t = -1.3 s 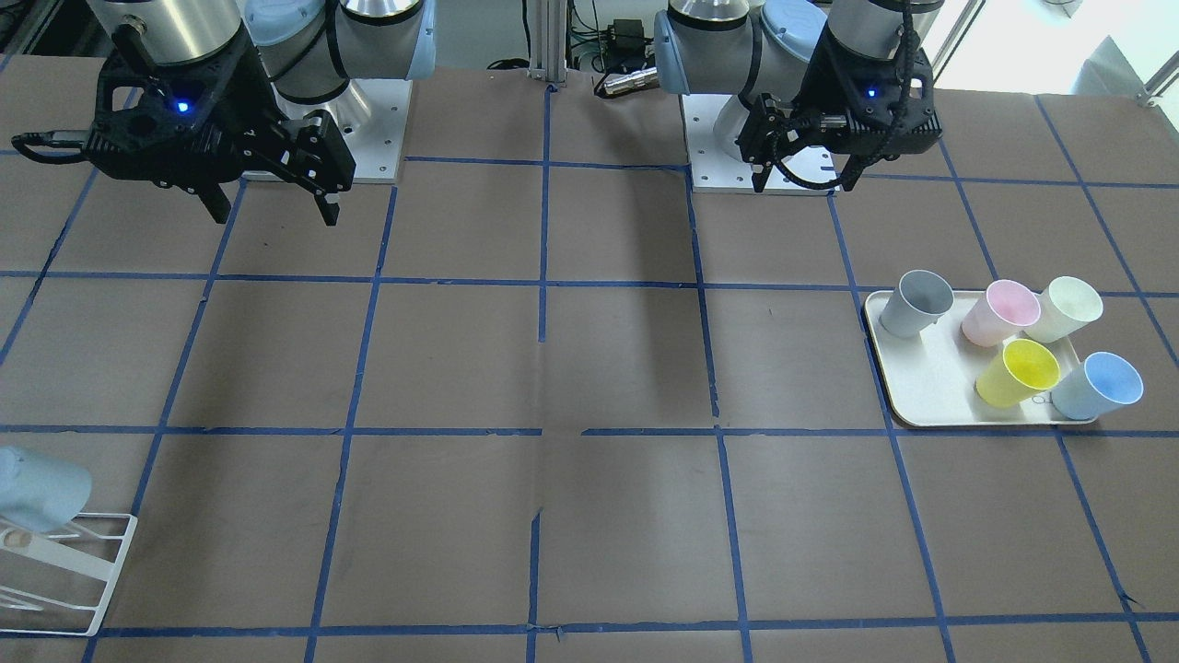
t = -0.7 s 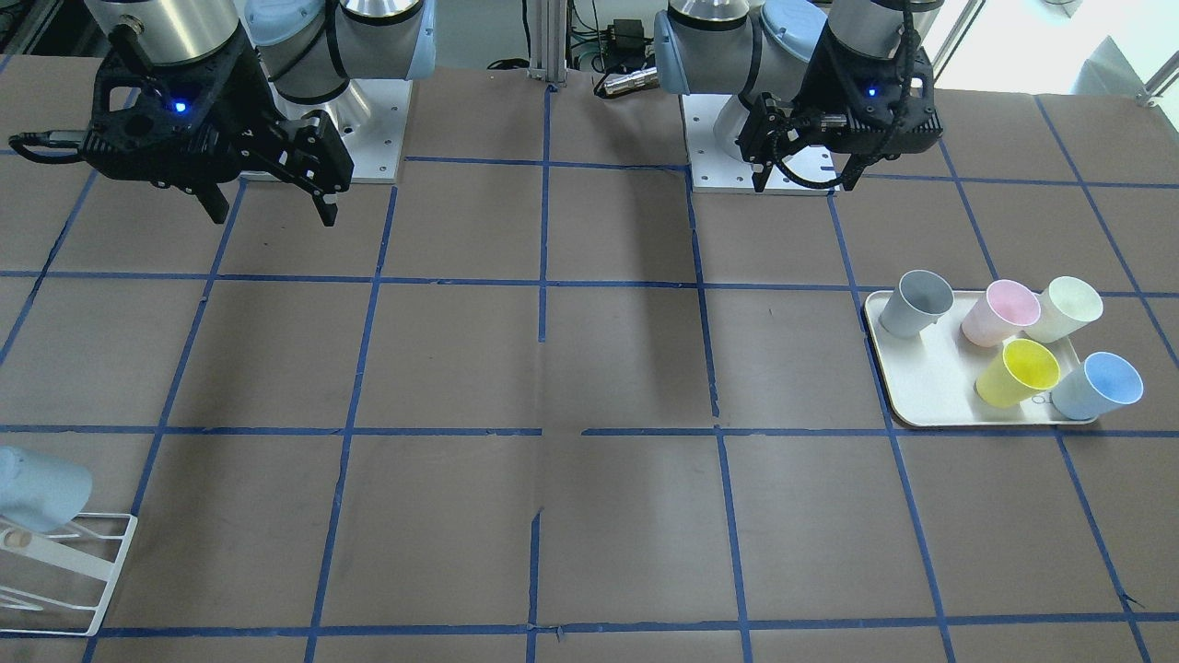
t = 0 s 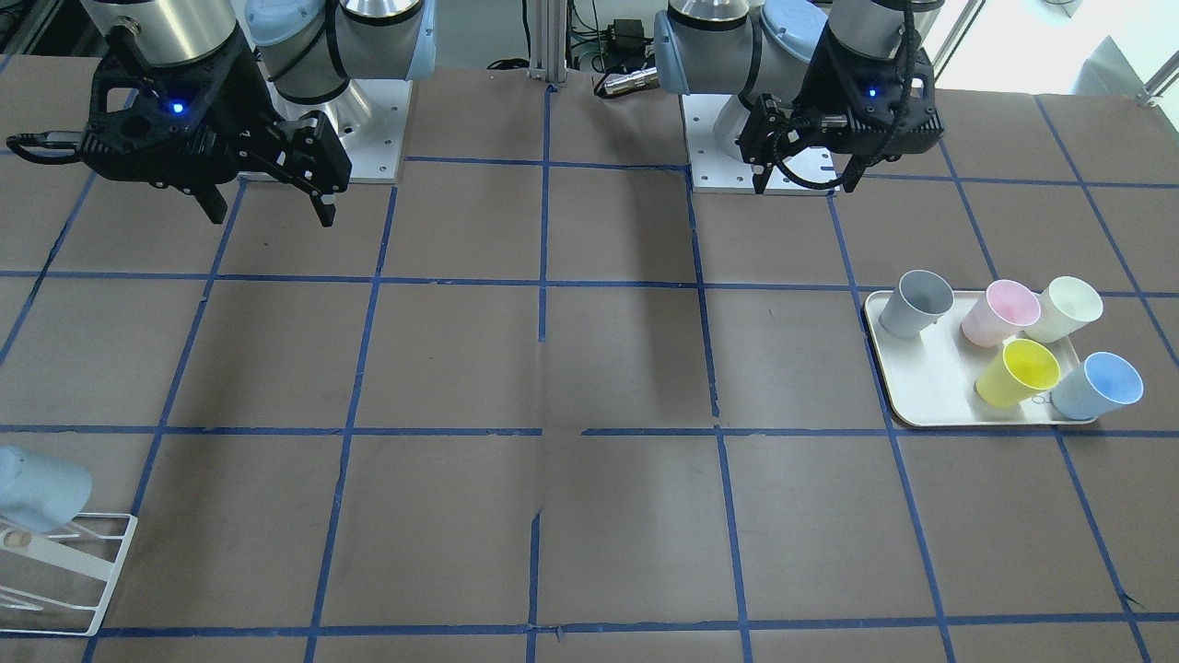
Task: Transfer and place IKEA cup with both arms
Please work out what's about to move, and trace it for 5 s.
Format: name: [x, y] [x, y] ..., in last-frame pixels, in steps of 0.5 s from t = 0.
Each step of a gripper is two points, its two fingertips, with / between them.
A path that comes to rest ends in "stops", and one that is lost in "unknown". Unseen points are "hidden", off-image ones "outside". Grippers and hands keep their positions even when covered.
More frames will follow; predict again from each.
light blue cup: [37, 488] [37, 488] [37, 488] [37, 488] [37, 488] [37, 488] [37, 488] [37, 488] [37, 488] [38, 483] [55, 423]
robot's right gripper: [325, 220]/[225, 217] [303, 225]/[203, 221] [143, 247]/[39, 238] [81, 309]/outside [48, 383]/outside [23, 422]/outside [31, 439]/outside [48, 455]/outside [53, 462]/outside [46, 463]/outside [24, 403]/outside

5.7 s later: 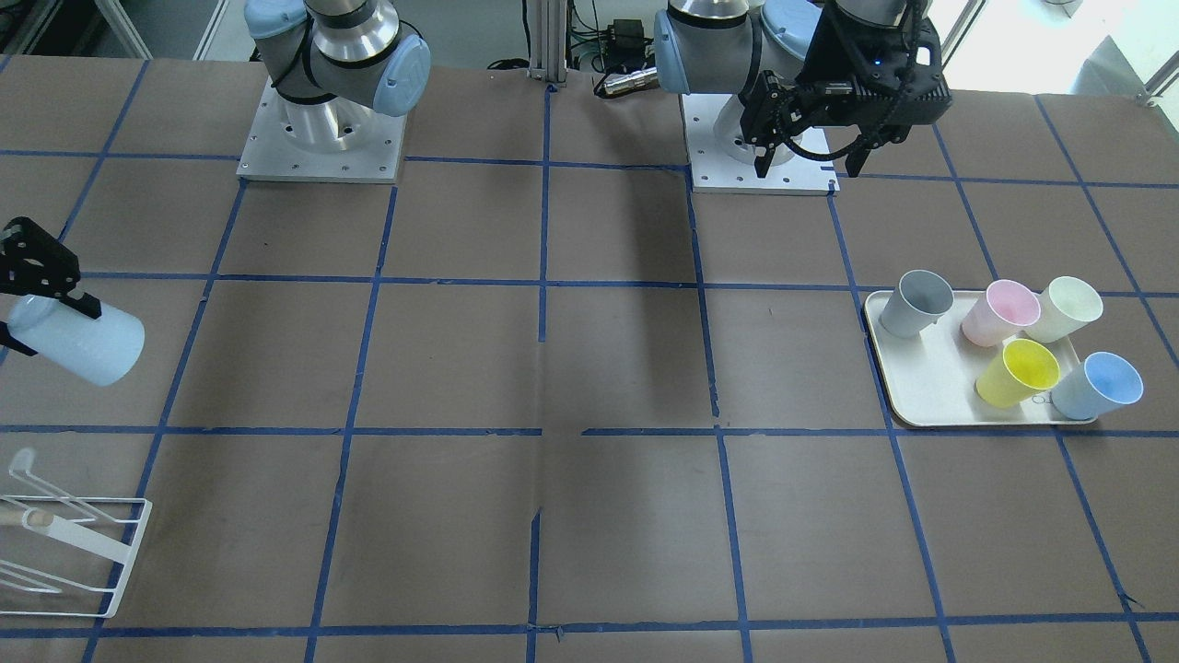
light blue cup: [79, 339] [203, 286] [286, 241] [363, 196] [460, 153] [527, 126] [568, 114] [608, 103] [613, 102] [618, 101] [621, 93]
robot's left gripper: [845, 173]/[763, 173] [850, 188]/[770, 184] [838, 207]/[768, 188] [761, 202]/[708, 161] [693, 177]/[663, 110] [657, 153]/[655, 72] [650, 121]/[659, 25] [639, 109]/[650, 9] [632, 107]/[639, 17] [621, 76]/[623, 41] [621, 62]/[621, 54]
robot's right gripper: [94, 312]/[37, 345] [211, 264]/[182, 295] [289, 216]/[285, 243] [358, 180]/[361, 209] [452, 146]/[450, 181] [537, 92]/[532, 135] [562, 90]/[555, 133] [597, 83]/[587, 126] [606, 80]/[596, 123] stops

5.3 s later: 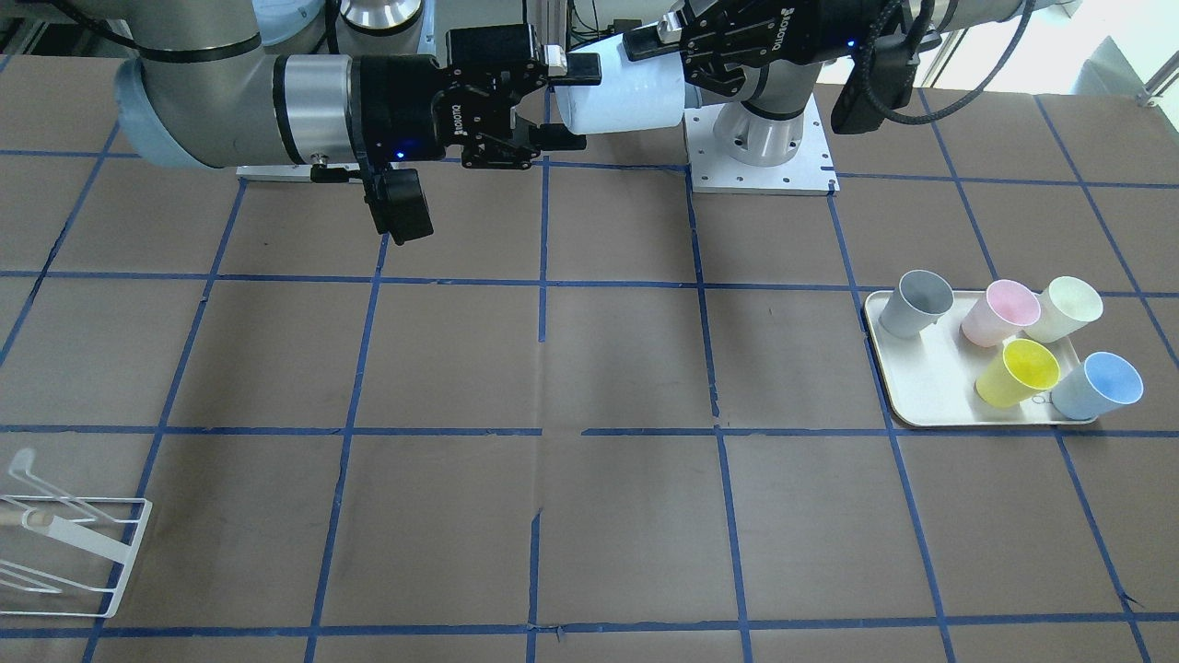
light blue cup: [623, 87] [646, 121] [704, 156] [766, 191] [829, 226] [862, 229] [888, 225] [913, 223] [930, 239] [947, 261] [963, 283]
robot's left gripper: [624, 53]/[625, 48] [639, 85]/[639, 82] [732, 160]/[731, 158] [795, 203]/[794, 202] [819, 216]/[817, 216] [836, 226]/[834, 225] [854, 216]/[851, 216] [885, 213]/[882, 213] [891, 217]/[888, 217] [905, 235]/[902, 235] [933, 271]/[930, 271]
robot's right gripper: [599, 74]/[586, 131] [549, 90]/[540, 151] [443, 114]/[432, 173] [404, 148]/[373, 201] [356, 194]/[302, 231] [335, 246]/[256, 262] [358, 292]/[266, 286] [354, 281]/[256, 272] [362, 276]/[263, 270] [377, 270]/[278, 273] [376, 265]/[278, 268]

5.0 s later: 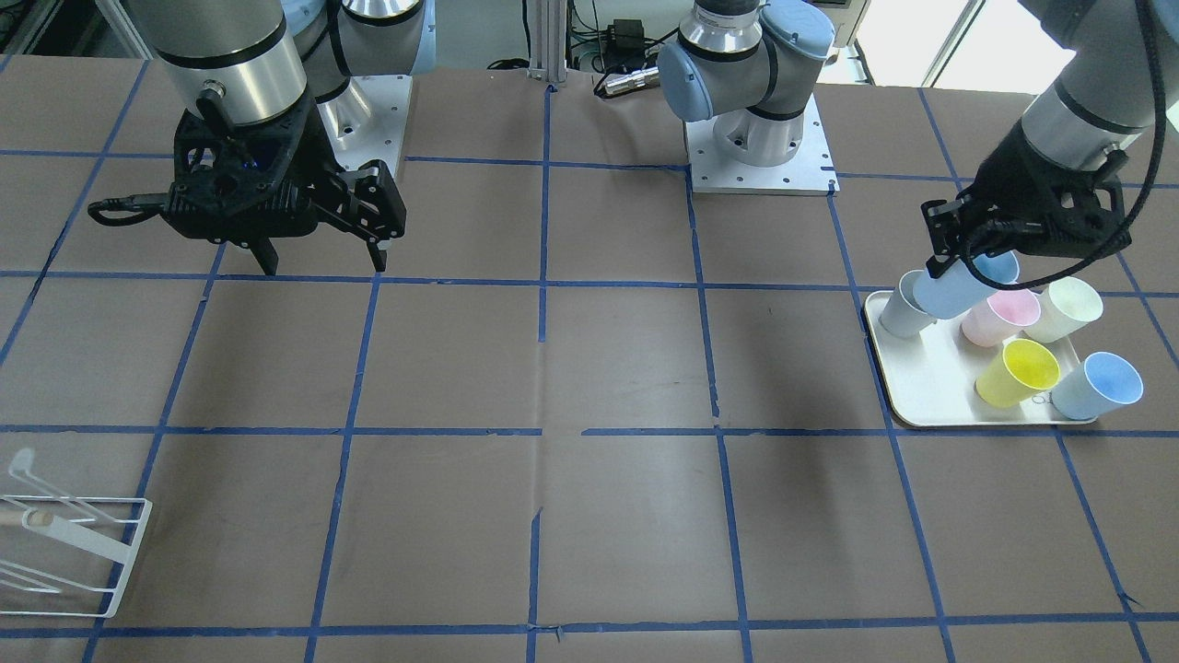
light blue cup: [963, 284] [988, 312] [986, 337] [979, 359] [966, 369] [954, 376] [949, 375] stops
robot's left gripper: [934, 272]/[931, 272] [961, 300]/[958, 300] [963, 329]/[960, 329] [956, 353]/[953, 352] [942, 368]/[939, 368] [929, 374]/[926, 374] [927, 376]/[924, 375] [946, 372]/[909, 369] [975, 351]/[910, 346] [943, 312]/[868, 307] [869, 246]/[787, 236]

